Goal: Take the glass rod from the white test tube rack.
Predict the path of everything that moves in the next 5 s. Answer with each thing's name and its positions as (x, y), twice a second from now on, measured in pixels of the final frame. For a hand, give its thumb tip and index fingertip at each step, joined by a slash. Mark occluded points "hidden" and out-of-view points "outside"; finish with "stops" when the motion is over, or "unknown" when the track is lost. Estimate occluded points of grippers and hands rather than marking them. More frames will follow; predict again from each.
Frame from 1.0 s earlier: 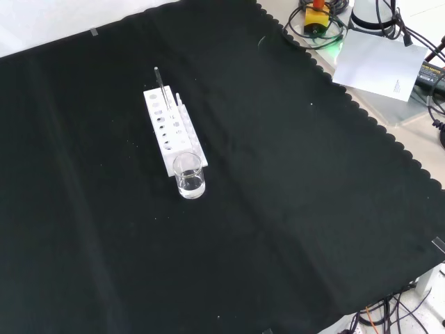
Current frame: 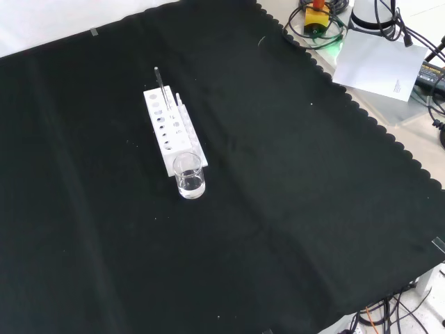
white robot hand: outside outside (204, 6)/(146, 0) (180, 24)/(122, 6) (177, 38)/(121, 22) (175, 51)/(120, 39) (173, 63)/(121, 53) (174, 67)/(126, 59) (174, 69)/(132, 63) (172, 69)/(139, 67) (171, 70)/(145, 70)

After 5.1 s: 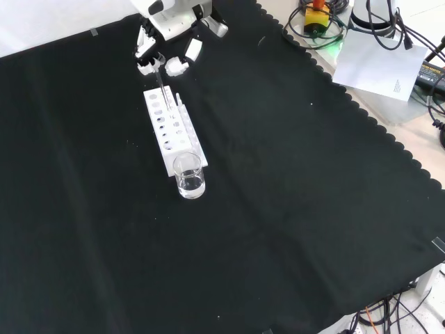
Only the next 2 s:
glass rod: (165, 97) (167, 97) (169, 98) (170, 96) (168, 81)
white robot hand: (171, 70)/(147, 71) (173, 74)/(153, 76) (171, 81)/(160, 82) (175, 79)/(164, 80) (173, 63)/(162, 64)

